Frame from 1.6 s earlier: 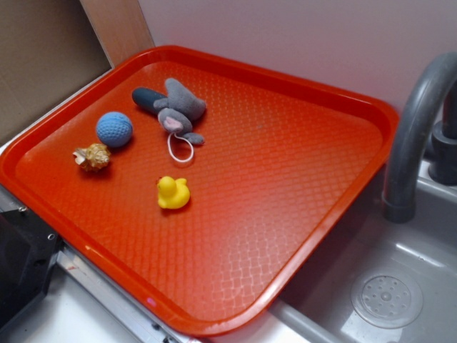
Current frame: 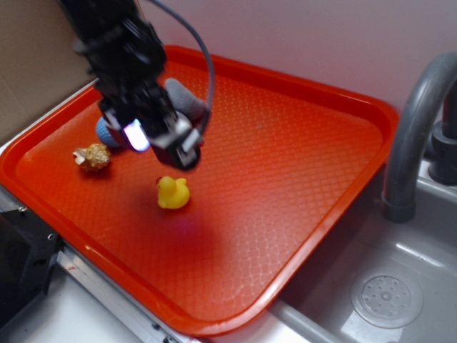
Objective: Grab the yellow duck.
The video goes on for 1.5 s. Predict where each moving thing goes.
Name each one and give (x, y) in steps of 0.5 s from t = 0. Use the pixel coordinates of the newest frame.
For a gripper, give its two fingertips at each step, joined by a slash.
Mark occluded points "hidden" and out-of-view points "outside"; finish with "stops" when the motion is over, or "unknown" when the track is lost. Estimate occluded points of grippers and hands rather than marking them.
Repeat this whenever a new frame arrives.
yellow rubber duck: (173, 193) (173, 193) (173, 194) (148, 159)
robot's right gripper: (161, 126)/(200, 135) (179, 169)/(215, 188) (183, 180)/(216, 201) (162, 154)/(189, 171)

